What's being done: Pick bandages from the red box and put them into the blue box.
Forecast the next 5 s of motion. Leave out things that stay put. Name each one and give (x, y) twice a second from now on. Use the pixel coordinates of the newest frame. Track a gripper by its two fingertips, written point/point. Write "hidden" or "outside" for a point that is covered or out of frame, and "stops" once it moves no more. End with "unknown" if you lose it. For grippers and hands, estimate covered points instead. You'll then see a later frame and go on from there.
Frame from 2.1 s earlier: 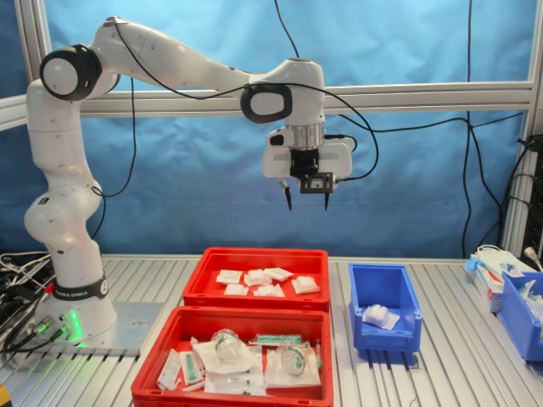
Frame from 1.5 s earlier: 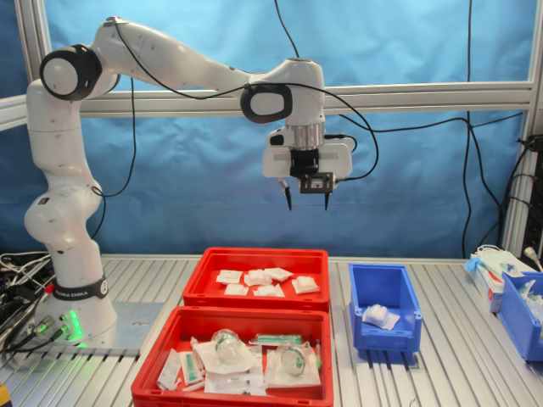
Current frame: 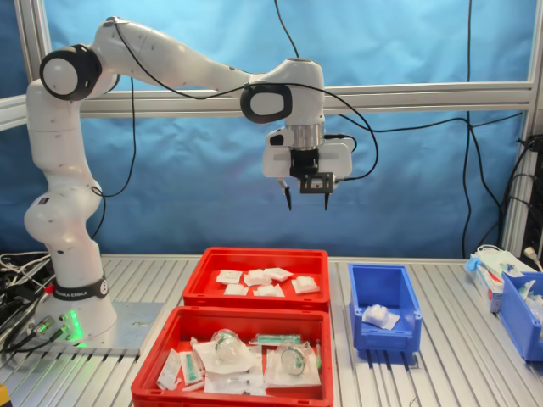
gripper: (292, 204)/(325, 204) (291, 205)/(324, 205) (286, 213)/(319, 214) (287, 233)/(318, 231) (283, 249)/(312, 249) (279, 249)/(307, 248) (278, 250)/(304, 248) (276, 252)/(301, 250) (272, 257)/(297, 255) (266, 264)/(291, 262) (266, 270)/(290, 268)

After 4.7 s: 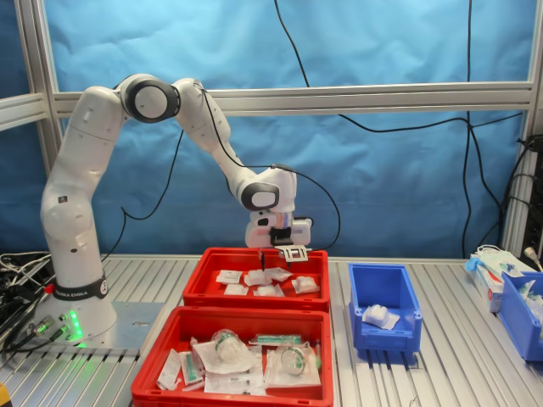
white wrapped bandage: (277, 274) (280, 273) (284, 273) (287, 274) (289, 274) (290, 273) (290, 273) (295, 265) (309, 249) (329, 237) (349, 237)
gripper: (265, 266)/(289, 264) (269, 271)/(293, 269) (273, 272)/(297, 269) (277, 271)/(296, 268) (283, 269)/(293, 267) (288, 267)/(291, 267) (289, 268)/(291, 268) (293, 261)/(296, 261) (306, 242)/(309, 242) (331, 224)/(334, 224) (355, 220)/(358, 219)

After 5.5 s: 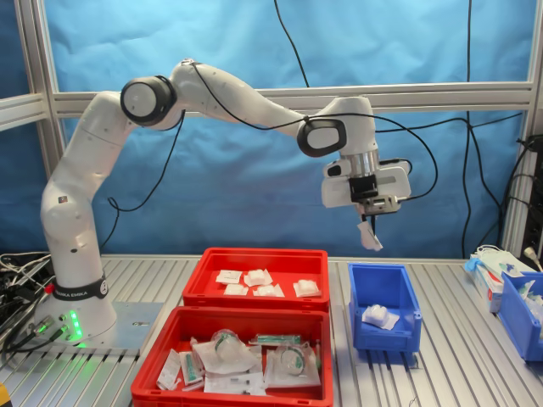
white wrapped bandage: (369, 237) (374, 239) (379, 238) (384, 239) (379, 287) (375, 318) stops
gripper: (368, 229)/(371, 228) (374, 233)/(377, 233) (377, 231)/(380, 230) (381, 229)/(385, 229) (379, 230)/(388, 228) (373, 231)/(394, 227) (367, 232)/(400, 226) (367, 230)/(400, 223) (372, 213)/(403, 203) (367, 202)/(397, 192) (344, 184)/(372, 177)

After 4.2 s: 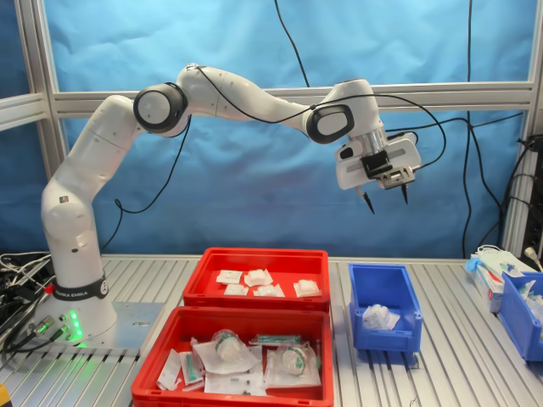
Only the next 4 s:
gripper: (371, 207)/(402, 198) (358, 194)/(388, 186) (338, 177)/(366, 171) (319, 172)/(346, 167) (295, 186)/(321, 184) (285, 207)/(313, 208) (288, 223)/(319, 226) (288, 227)/(321, 231) (288, 227)/(321, 231)

